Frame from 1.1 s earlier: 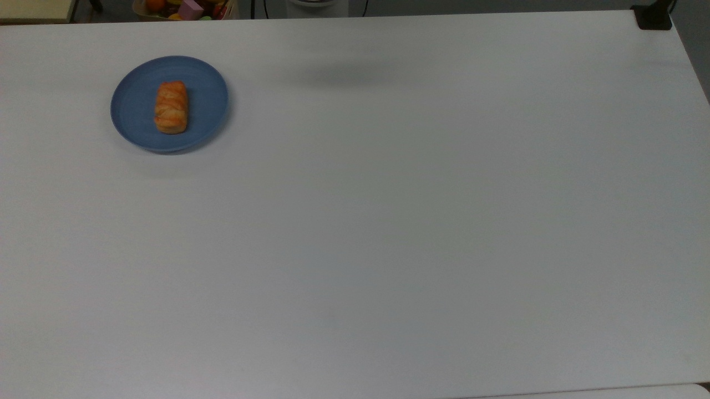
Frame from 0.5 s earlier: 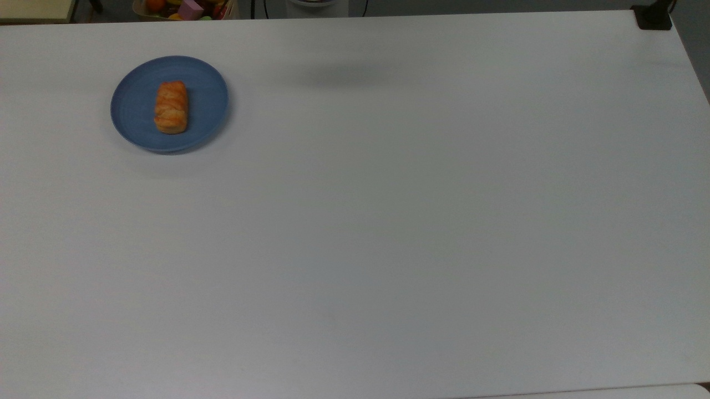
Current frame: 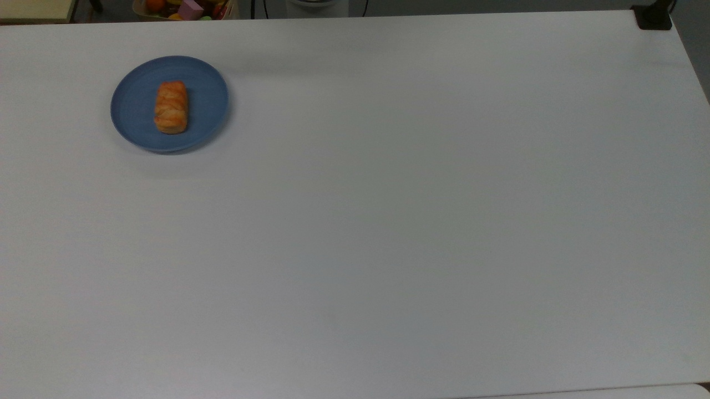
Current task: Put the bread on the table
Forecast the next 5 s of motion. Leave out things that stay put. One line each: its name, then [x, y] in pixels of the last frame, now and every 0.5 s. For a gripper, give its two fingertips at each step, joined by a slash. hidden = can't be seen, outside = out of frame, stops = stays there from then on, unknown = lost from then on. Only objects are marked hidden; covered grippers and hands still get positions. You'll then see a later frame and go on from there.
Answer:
golden bread roll: [171, 107] [171, 107] [171, 107] [171, 107] [171, 108] [168, 107] [160, 89] [186, 83] [246, 66] [302, 41] [332, 68]
gripper: outside [92, 5]/[149, 10] [123, 68]/[172, 72] [139, 95]/[185, 98] [149, 103]/[185, 104] [160, 108]/[182, 108] [151, 85]/[170, 85] [177, 80]/[198, 81] [236, 65]/[256, 64] [288, 41]/[307, 41] [320, 68]/[339, 67]

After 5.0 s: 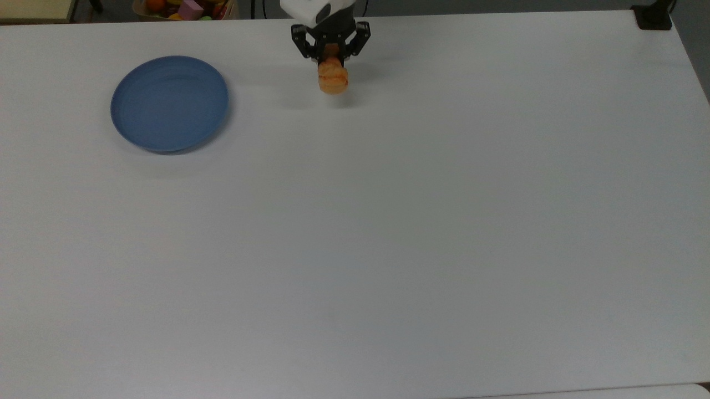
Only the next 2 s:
golden bread roll: [333, 69] [331, 94] stops
gripper: [320, 69]/[339, 68] [317, 91]/[341, 90] [308, 92]/[350, 91] [301, 71]/[349, 71] [280, 23]/[337, 26]

